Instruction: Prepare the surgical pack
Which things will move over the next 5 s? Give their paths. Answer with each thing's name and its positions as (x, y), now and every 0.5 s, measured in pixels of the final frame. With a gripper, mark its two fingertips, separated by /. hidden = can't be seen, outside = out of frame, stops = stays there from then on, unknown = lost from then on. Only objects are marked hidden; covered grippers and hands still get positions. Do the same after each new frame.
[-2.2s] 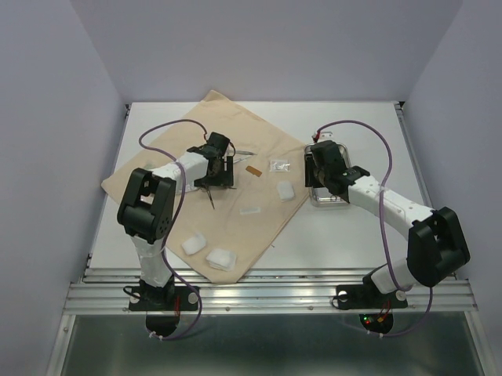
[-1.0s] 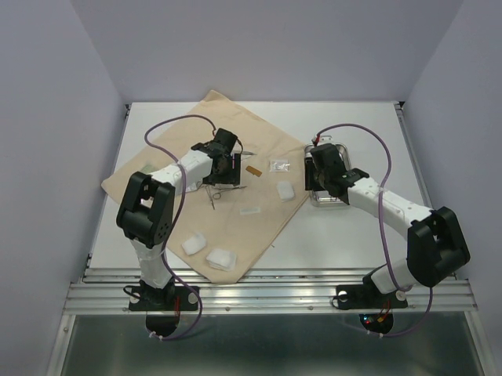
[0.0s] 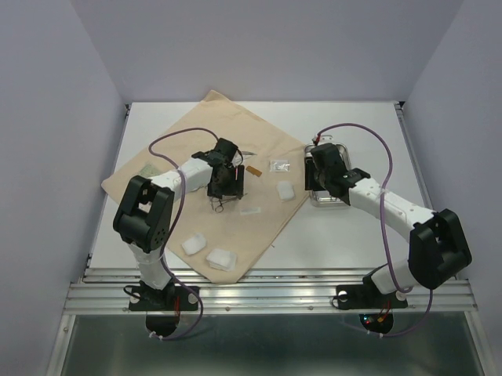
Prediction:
steel ring-handled forceps: (227, 201) (227, 201) (227, 201) (227, 195) (226, 190) (230, 186) (239, 179) (285, 158) (334, 167) stops
left gripper: (215, 197)/(241, 196) (202, 186)/(229, 184) (159, 178)/(183, 165) (157, 180)/(181, 168) (156, 181)/(180, 170) (156, 181)/(181, 170) stops
right gripper: (307, 190)/(325, 190) (256, 202)/(275, 201) (220, 206)/(240, 208) (217, 199)/(236, 200) (217, 194)/(232, 194) (226, 191)/(232, 191) (235, 185)/(240, 185) (281, 164)/(286, 164) (330, 176)/(335, 176) (329, 177)/(334, 177) (331, 172)/(337, 172)

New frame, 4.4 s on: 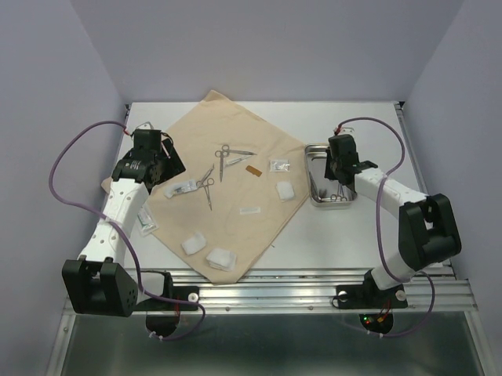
steel ring-handled forceps: (334, 170) (335, 169) (336, 168) (334, 173) (332, 182) (330, 187) stops
steel ring-handled forceps: (207, 193) (207, 193) (207, 193) (207, 193) (207, 193) (207, 193) (207, 193) (211, 190) (215, 188) stops
left gripper: (159, 182)/(184, 170) (160, 183)/(184, 171) (160, 183)/(184, 172) (160, 183)/(184, 172) (160, 183)/(185, 172) (165, 182)/(190, 171) (181, 196)/(208, 187) (202, 199)/(228, 193) (206, 184)/(233, 179) (204, 180)/(230, 176) (204, 188)/(231, 184)
right gripper: (329, 178)/(334, 178) (331, 172)/(337, 173) (332, 168)/(339, 169) (332, 172)/(340, 173) (331, 181)/(342, 182) (326, 179)/(342, 181) (313, 176)/(331, 178) (308, 177)/(326, 178) (309, 179)/(328, 180) stops

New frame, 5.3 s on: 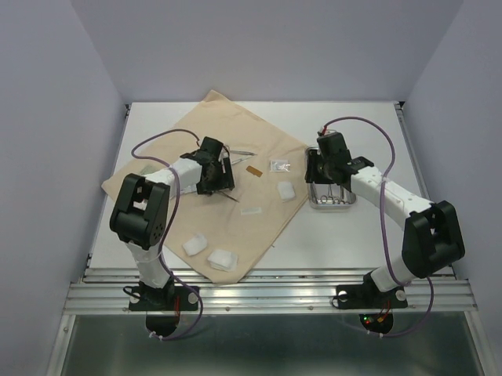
steel ring-handled forceps: (222, 193) (232, 204) (231, 205) (231, 205) (231, 205) (231, 206) (228, 201) (224, 196) (222, 193) (224, 193) (230, 192)
left gripper: (205, 193)/(232, 188) (217, 215)/(244, 209) (173, 184)/(198, 171) (163, 180)/(187, 168) (161, 181)/(186, 169) stops
right gripper: (307, 183)/(325, 183) (298, 186)/(317, 187) (244, 207)/(264, 207) (223, 200)/(243, 204) (223, 202)/(243, 205) (229, 205)/(249, 208) (225, 200)/(243, 203) (221, 194)/(237, 197) (218, 191)/(232, 192) (219, 191)/(231, 192) (226, 191)/(233, 191)

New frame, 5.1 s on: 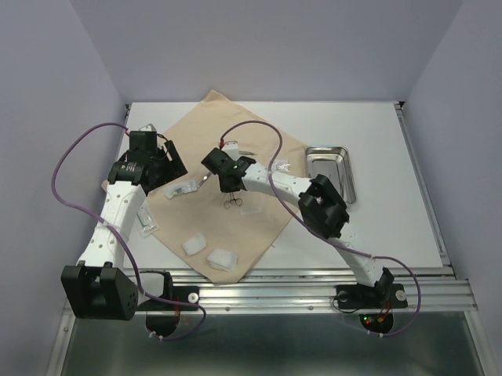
steel ring-handled forceps: (232, 192) (272, 172) (325, 169) (337, 181) (334, 185) stops
steel surgical scissors: hidden (221, 164) (221, 164) (221, 164) (221, 164) (221, 164) (219, 164) (219, 166) (234, 185) (249, 204) (252, 208)
left gripper: (161, 184)/(186, 173) (168, 185)/(194, 174) (182, 183)/(209, 174) (190, 178)/(216, 170) (199, 167)/(224, 161) (211, 160)/(228, 157) (215, 159)/(223, 159) (218, 162)/(222, 162) (236, 181)/(241, 181) (254, 200)/(260, 201) (238, 211)/(254, 217)
right gripper: (228, 191)/(234, 191) (268, 171)/(274, 171) (322, 168)/(327, 169) (333, 179)/(343, 180) (328, 173)/(344, 175) (327, 167)/(345, 170) (327, 168)/(345, 171) (327, 169)/(345, 173) (329, 170)/(347, 174) (330, 171)/(349, 175) (319, 175)/(338, 179)

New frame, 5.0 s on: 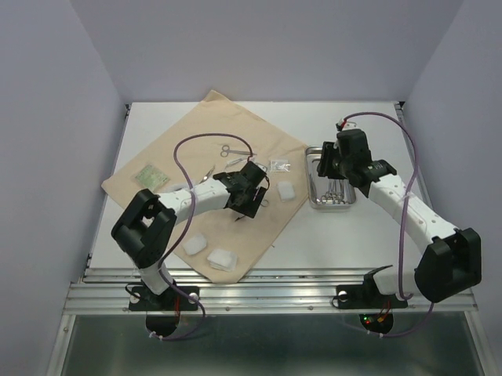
steel surgical scissors: (252, 208) (252, 208) (249, 199) (247, 197) (247, 197) (247, 197) (248, 196) (258, 183) (292, 169) (324, 180) (321, 187)
left gripper: (238, 211)/(254, 217) (231, 217)/(251, 222) (227, 201)/(245, 205) (211, 176)/(230, 177) (175, 159)/(195, 152) (165, 162)/(185, 153) (164, 163)/(185, 155) (165, 164)/(185, 155) (166, 165)/(186, 156) (166, 166)/(186, 157) (171, 163)/(191, 155)
right gripper: (319, 175)/(338, 179) (311, 180)/(330, 182) (306, 181)/(325, 181) (278, 186)/(293, 190) (241, 188)/(253, 200) (236, 188)/(248, 200) (241, 191)/(249, 198) (253, 182)/(258, 185) (289, 170)/(294, 171) (321, 177)/(327, 177) (316, 181)/(329, 182)

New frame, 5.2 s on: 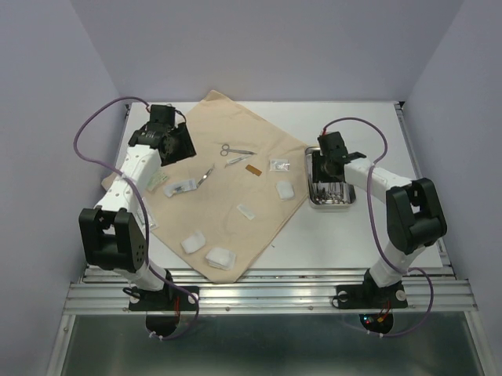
steel surgical scissors: (238, 151) (238, 151) (238, 151) (238, 151) (238, 151) (238, 155) (238, 166) (238, 178) (256, 200) (260, 203) (260, 203)
left gripper: (174, 161)/(195, 154) (213, 146)/(233, 146) (231, 143)/(246, 147) (236, 148)/(247, 152) (239, 150)/(246, 153) (240, 152)/(244, 153) (238, 162)/(243, 163) (236, 172)/(241, 172) (252, 192)/(258, 191) (202, 165)/(220, 154) (176, 175)/(193, 163)
right gripper: (314, 182)/(331, 183) (314, 171)/(332, 171) (315, 168)/(333, 168) (315, 172)/(333, 172) (313, 175)/(331, 175) (311, 175)/(329, 175) (308, 175)/(326, 175) (306, 175)/(324, 175) (297, 178)/(316, 178) (271, 197)/(289, 193) (255, 204)/(271, 200)

